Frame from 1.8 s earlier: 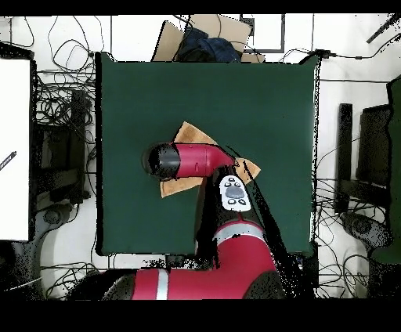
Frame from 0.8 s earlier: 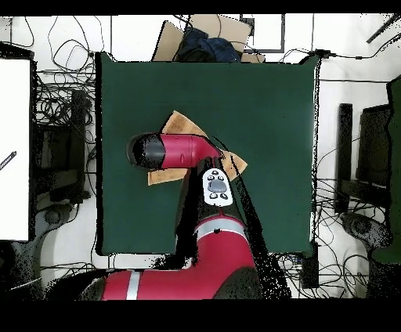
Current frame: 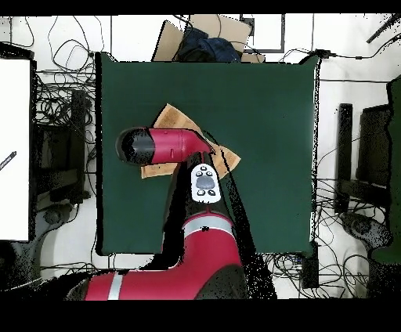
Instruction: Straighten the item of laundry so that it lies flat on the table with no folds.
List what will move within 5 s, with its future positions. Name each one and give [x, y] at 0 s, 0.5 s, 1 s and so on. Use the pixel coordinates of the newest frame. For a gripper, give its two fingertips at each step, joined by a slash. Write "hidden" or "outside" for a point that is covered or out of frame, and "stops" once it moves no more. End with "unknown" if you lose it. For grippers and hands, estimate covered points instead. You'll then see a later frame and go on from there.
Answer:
tan towel: [183, 146] [177, 145] [174, 146] [179, 147] stops
gripper: [152, 136]/[152, 136] [143, 138]/[143, 138] [131, 140]/[140, 140] [131, 141]/[143, 141] [145, 141]/[158, 143] [179, 149]/[191, 153] [183, 157]/[195, 162] [183, 158]/[195, 163] [191, 157]/[203, 161] [197, 154]/[209, 158] [202, 157]/[213, 161]

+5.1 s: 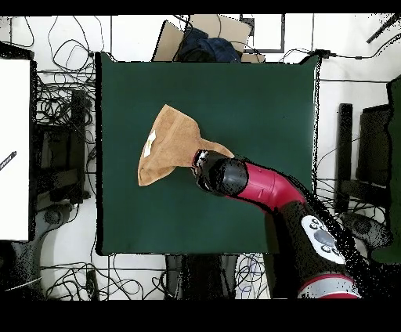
gripper: [202, 157]/[214, 161] [206, 164]/[218, 167] [210, 169]/[221, 172] [211, 169]/[222, 172] [206, 166]/[218, 169] [198, 166]/[210, 167] [198, 167]/[209, 169] [199, 168]/[210, 170] [199, 169]/[210, 170] [199, 169]/[210, 170] [205, 169]/[205, 169]

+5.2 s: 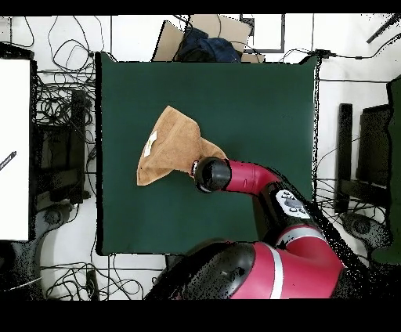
tan towel: [179, 150] [179, 150] [184, 151] [192, 154] [204, 157] [209, 155] [207, 152] [206, 150] [204, 150] [206, 150] [208, 152]
gripper: [205, 169]/[205, 169] [206, 170]/[206, 170] [218, 171]/[218, 171] [231, 173]/[231, 173] [243, 177]/[243, 177] [250, 160]/[250, 160] [243, 142]/[243, 142] [233, 137]/[240, 138] [228, 135]/[240, 137] [231, 138]/[243, 139] [232, 147]/[244, 149]

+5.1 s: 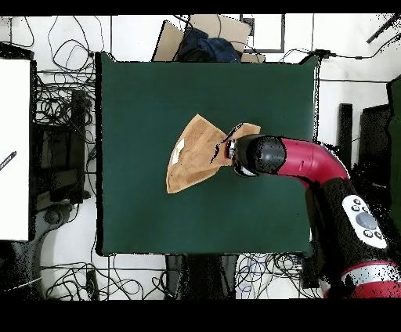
gripper: [231, 149]/[243, 150] [229, 156]/[241, 157] [226, 161]/[238, 162] [227, 161]/[239, 162] [222, 167]/[235, 167] [220, 174]/[233, 174] [220, 175]/[233, 176] [217, 173]/[230, 173] [219, 179]/[232, 180] [217, 181]/[230, 182] [210, 184]/[223, 185]

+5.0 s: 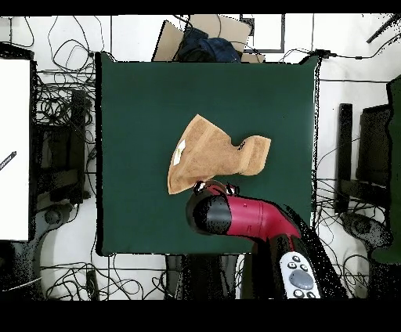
gripper: [210, 184]/[223, 185] [200, 185]/[213, 187] [187, 183]/[200, 184] [181, 181]/[193, 182] [178, 187]/[190, 188] [177, 192]/[188, 193] [174, 196]/[185, 197] [166, 194]/[177, 196] [157, 195]/[169, 197] [175, 195]/[186, 198] [175, 200]/[186, 203]

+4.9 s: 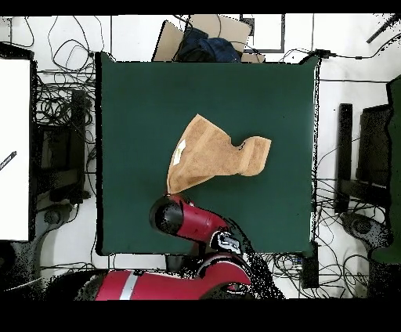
gripper: [176, 200]/[187, 203] [169, 201]/[180, 203] [172, 196]/[183, 199] [173, 191]/[184, 193] [169, 185]/[180, 186] [170, 182]/[181, 184] [172, 182]/[183, 184] [173, 182]/[184, 183] [180, 180]/[180, 180] [185, 178]/[185, 178] [181, 174]/[192, 176]

